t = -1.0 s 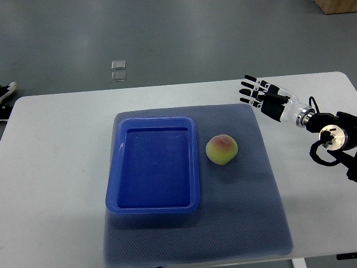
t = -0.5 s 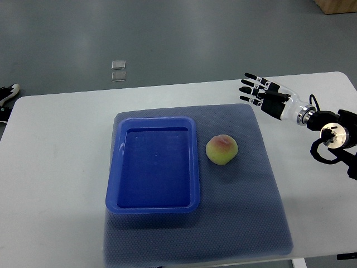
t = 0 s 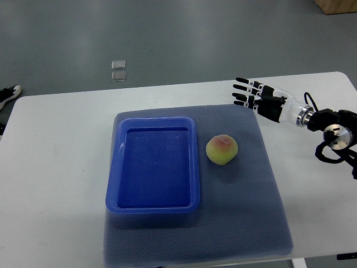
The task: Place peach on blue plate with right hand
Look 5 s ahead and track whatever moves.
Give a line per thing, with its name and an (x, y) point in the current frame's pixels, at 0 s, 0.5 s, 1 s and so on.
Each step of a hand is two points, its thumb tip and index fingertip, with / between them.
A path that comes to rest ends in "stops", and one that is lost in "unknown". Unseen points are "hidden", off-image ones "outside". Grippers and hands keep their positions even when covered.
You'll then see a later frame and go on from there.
yellow-red peach: (221, 150) (221, 150) (221, 150) (221, 150) (221, 146) (220, 143) (214, 136) (184, 124) (143, 153) (141, 174) (147, 179)
right robot hand: (255, 102)/(236, 79) (260, 103)/(236, 78) (242, 124)/(233, 93) (238, 149)/(216, 114) (233, 150)/(212, 120) (228, 152)/(208, 126) (220, 149)/(199, 126) (191, 139)/(167, 115) (153, 168)/(122, 146) (151, 188)/(122, 167) (156, 192)/(129, 173)

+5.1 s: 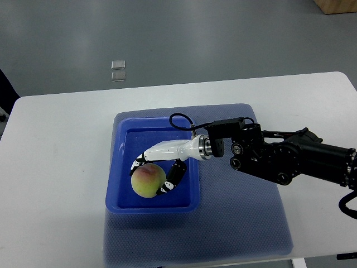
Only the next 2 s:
right robot hand: (157, 193)/(131, 174) (162, 191)/(125, 165) (151, 176)/(117, 138) (197, 127)/(171, 97) (233, 89)/(214, 64)

